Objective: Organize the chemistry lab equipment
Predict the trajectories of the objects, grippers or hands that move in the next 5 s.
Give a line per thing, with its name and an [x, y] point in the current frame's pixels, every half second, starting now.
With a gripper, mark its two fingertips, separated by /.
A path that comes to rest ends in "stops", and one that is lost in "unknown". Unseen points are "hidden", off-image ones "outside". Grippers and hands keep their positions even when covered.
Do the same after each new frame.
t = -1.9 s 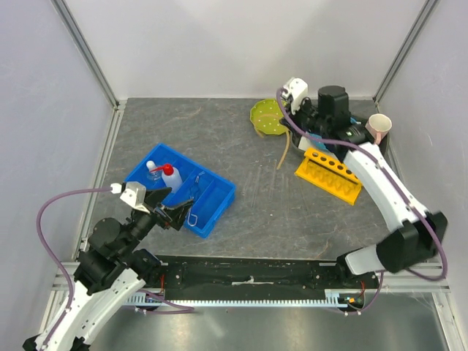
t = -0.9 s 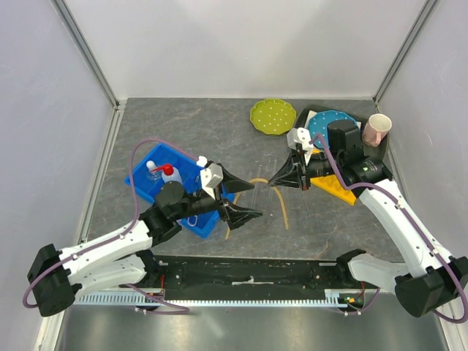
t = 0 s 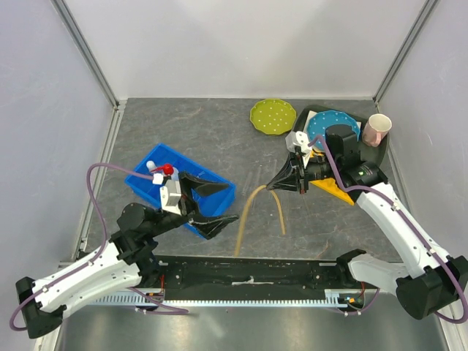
tan rubber tubing: [259, 211] [268, 209] [267, 209] [263, 207] [261, 206] [255, 207] [234, 208] [210, 210] stops
robot's left gripper: [231, 185]/[239, 213] [250, 186]/[260, 210] [268, 183]/[276, 207] [274, 189]/[277, 199] [271, 199]/[272, 201] [269, 205]/[269, 205] [257, 211]/[257, 211] [220, 205]/[220, 205] [213, 202]/[213, 202] [207, 200]/[214, 204] [207, 189]/[218, 194]
robot's right gripper: [267, 186]/[267, 186] [265, 187]/[265, 187] [261, 187]/[261, 187] [258, 185]/[258, 185] [258, 183]/[258, 183] [258, 180]/[258, 180] [261, 188]/[262, 171] [278, 187]/[285, 167] [282, 187]/[290, 167] stops

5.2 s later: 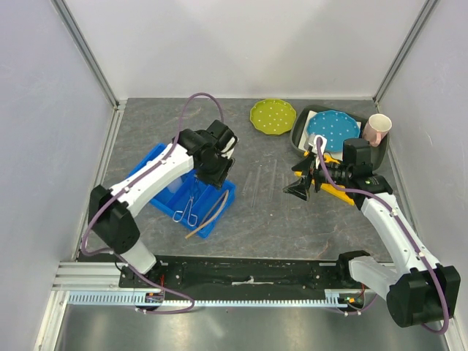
clear glass test tube: [303, 199] [303, 199] [303, 199] [303, 199] [306, 196] [308, 194] [299, 174] [284, 175] [284, 180] [278, 184] [273, 186]
robot's left gripper: [209, 184]/[220, 189] [200, 181]/[218, 191] [185, 186]/[207, 198] [181, 186]/[203, 197] [181, 187]/[203, 198] [181, 187]/[203, 198] [200, 189]/[218, 202] [264, 187]/[282, 195] [288, 184]/[292, 185] [281, 192]/[284, 194] [278, 196]/[280, 199]
robot's right gripper: [284, 188]/[292, 169] [286, 186]/[295, 167] [294, 185]/[308, 173] [297, 190]/[309, 182] [298, 187]/[305, 182] [300, 183]/[303, 182] [289, 160]/[292, 159] [279, 161]/[281, 160] [280, 166]/[282, 165] [276, 176]/[282, 170] [273, 179]/[275, 177]

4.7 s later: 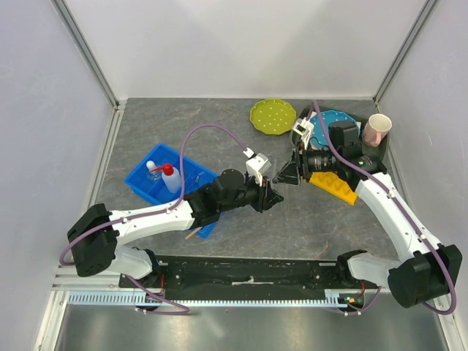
clear glass test tube: [273, 187] [272, 186] [306, 147] [309, 148] [311, 150] [310, 155] stops
robot's left gripper: [280, 195]/[283, 197] [265, 189]/[277, 202] [207, 181]/[226, 197] [200, 193]/[218, 210] [200, 193]/[218, 209] [200, 192]/[218, 209] [198, 191]/[218, 208] [227, 184]/[245, 198] [254, 183]/[265, 188] [255, 189]/[264, 193] [253, 193]/[260, 197]
robot's right gripper: [273, 179]/[277, 174] [277, 174]/[279, 172] [305, 135]/[309, 133] [312, 131]/[316, 129] [313, 135]/[316, 133] [311, 141]/[315, 139] [305, 152]/[314, 148] [312, 149]/[333, 136] [311, 158]/[329, 147] stops

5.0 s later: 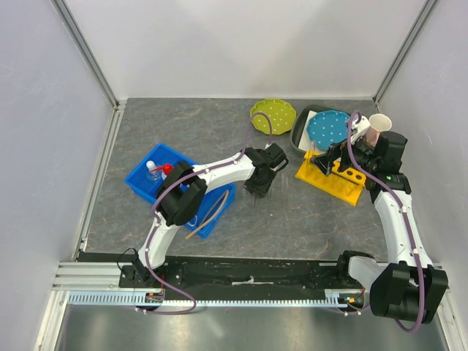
clear glass test tube: [257, 188] [258, 189] [258, 189] [263, 186] [273, 203] [281, 210] [283, 210] [284, 209] [296, 191] [319, 158] [326, 151]
clear glass test tube: [273, 180] [276, 180] [280, 181] [284, 181] stops
robot's left gripper: [253, 193]/[260, 197] [256, 194]/[259, 196] [256, 194]/[259, 196] [260, 189]/[263, 191] [264, 213]/[267, 216] [275, 220]/[278, 224] [276, 221]/[278, 224] [276, 221]/[279, 224] [259, 202]/[274, 219] [219, 184]/[236, 201] [204, 187]/[222, 203]
robot's right gripper: [312, 158]/[330, 147] [313, 158]/[331, 147] [313, 158]/[331, 147] [313, 159]/[331, 148] [314, 179]/[325, 159] [293, 207]/[294, 192] [291, 205]/[291, 194] [289, 200]/[289, 198] [294, 192]/[295, 189] [325, 147]/[328, 144] [329, 141]/[333, 138]

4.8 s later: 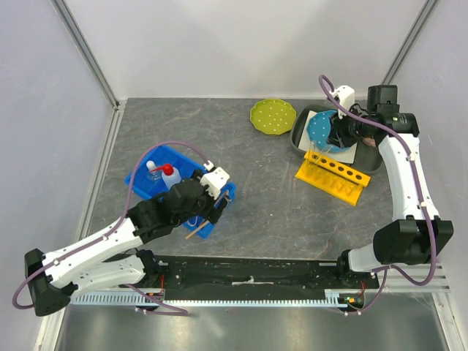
clear glass test tube: [326, 151] [326, 151] [327, 153] [327, 155] [327, 153] [327, 154] [328, 158] [325, 162] [322, 166] stops
robot's left gripper: [208, 188]/[226, 205] [204, 188]/[221, 205] [204, 189]/[221, 205] [204, 190]/[221, 206] [204, 190]/[221, 206] [204, 190]/[221, 206] [204, 190]/[221, 206] [204, 190]/[221, 206] [205, 190]/[222, 206] [207, 190]/[226, 208] [237, 191]/[256, 203]
robot's right gripper: [328, 140]/[332, 138] [329, 141]/[332, 138] [329, 143]/[332, 141] [328, 147]/[331, 145] [329, 141]/[332, 138] [329, 144]/[333, 141] [329, 150]/[333, 147] [327, 153]/[331, 150] [319, 158]/[323, 155] [315, 155]/[334, 140] [307, 176]/[324, 158]

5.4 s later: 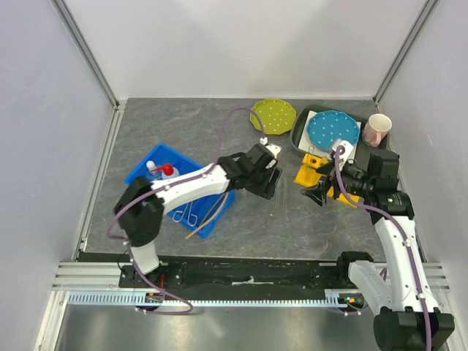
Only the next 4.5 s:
clear glass test tube: [276, 181] [271, 180] [269, 180] [268, 180] [267, 177] [264, 175] [267, 199] [274, 210] stops
robot's left gripper: [258, 188]/[272, 195] [263, 184]/[274, 190] [261, 187]/[268, 191] [263, 188]/[267, 190] [263, 187]/[266, 188] [255, 184]/[258, 186] [255, 216]/[257, 219] [267, 221]/[269, 224] [267, 223]/[270, 226] [265, 220]/[269, 225]
robot's right gripper: [302, 190]/[315, 170] [302, 189]/[316, 170] [302, 189]/[316, 170] [302, 190]/[316, 171] [302, 190]/[316, 171] [301, 191]/[315, 172] [295, 195]/[302, 180] [283, 201]/[289, 190] [282, 192]/[284, 188] [282, 190]/[283, 188]

